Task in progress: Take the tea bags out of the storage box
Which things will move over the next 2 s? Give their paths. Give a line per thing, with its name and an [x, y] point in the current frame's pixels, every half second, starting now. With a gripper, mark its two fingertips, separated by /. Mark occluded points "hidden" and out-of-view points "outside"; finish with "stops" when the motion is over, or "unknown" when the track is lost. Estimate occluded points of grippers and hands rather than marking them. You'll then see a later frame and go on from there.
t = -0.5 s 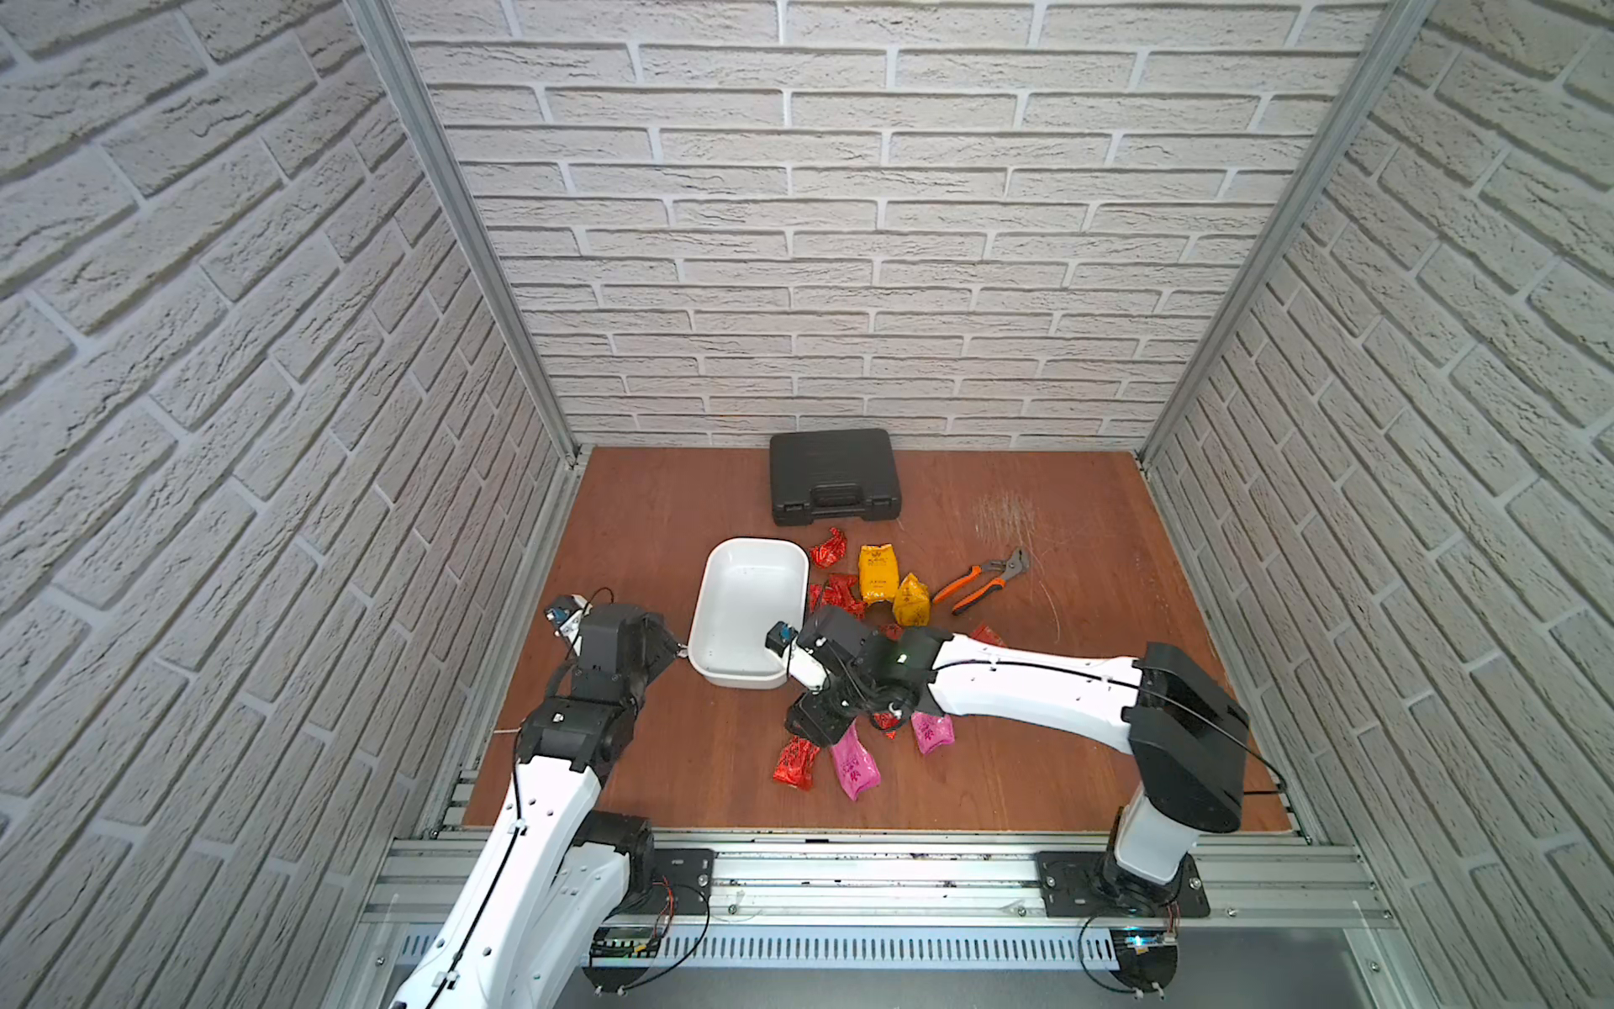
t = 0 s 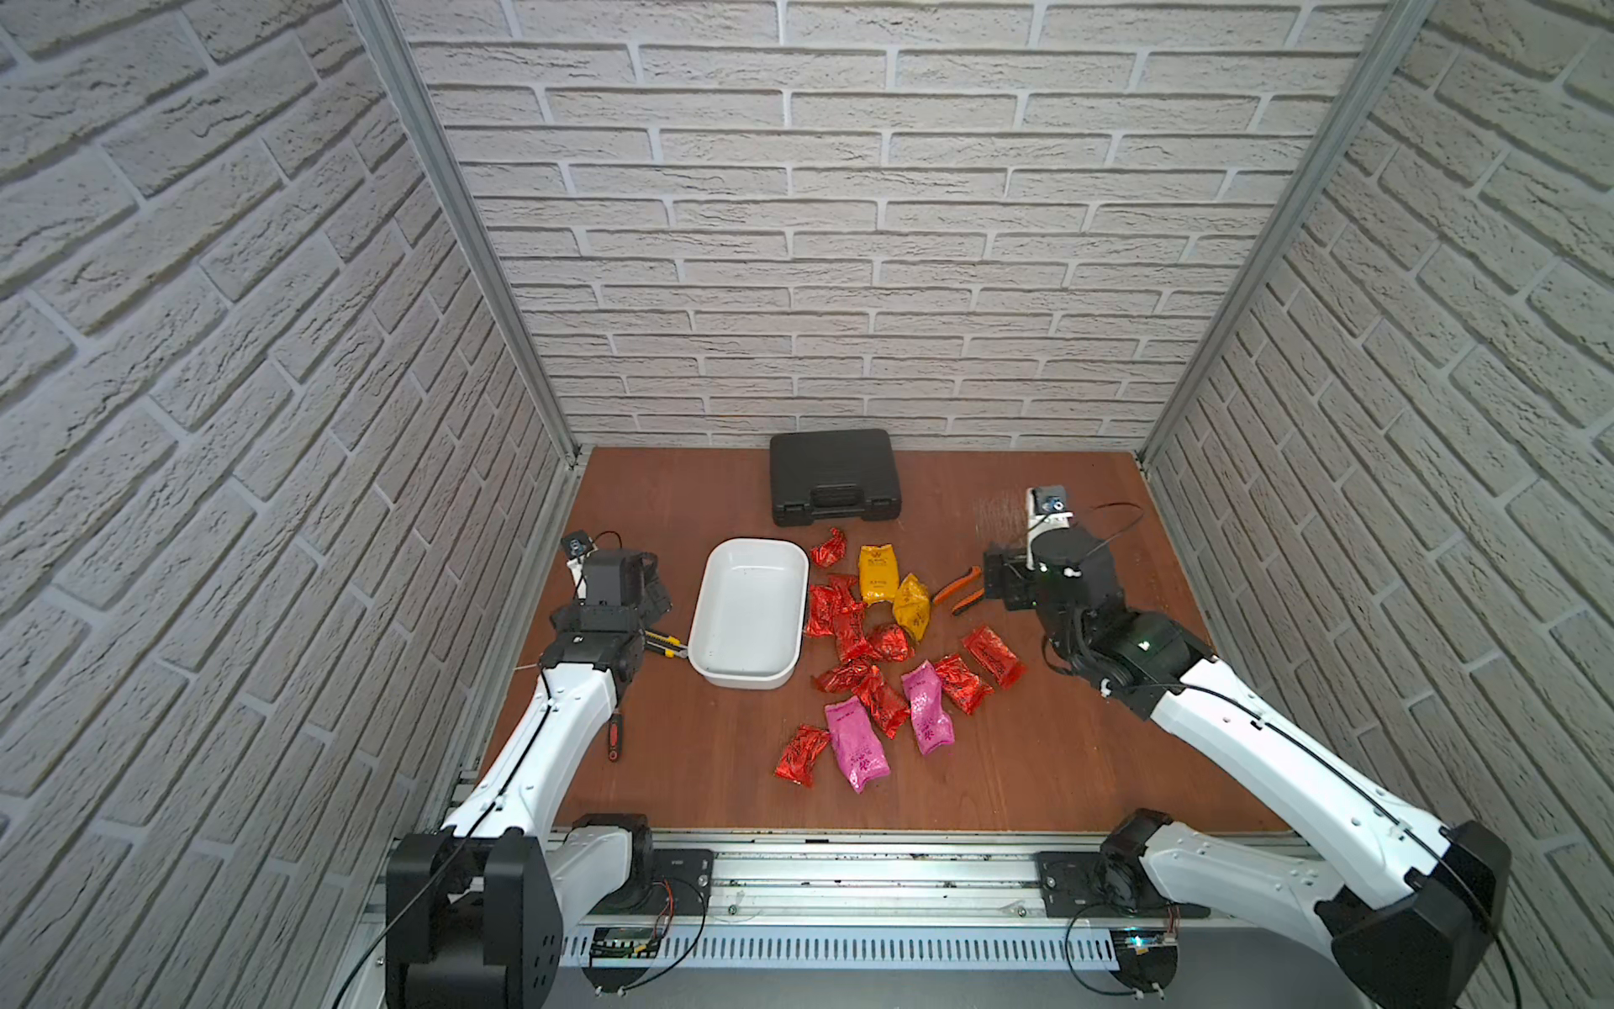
robot's left gripper: [578, 613]/[639, 582] [593, 591]/[656, 580] [602, 569]/[664, 566] [619, 585]/[679, 587] [616, 592]/[675, 593]
robot's right gripper: [988, 547]/[1058, 540] [1042, 609]/[1103, 611] [1022, 590]/[1081, 586] stops

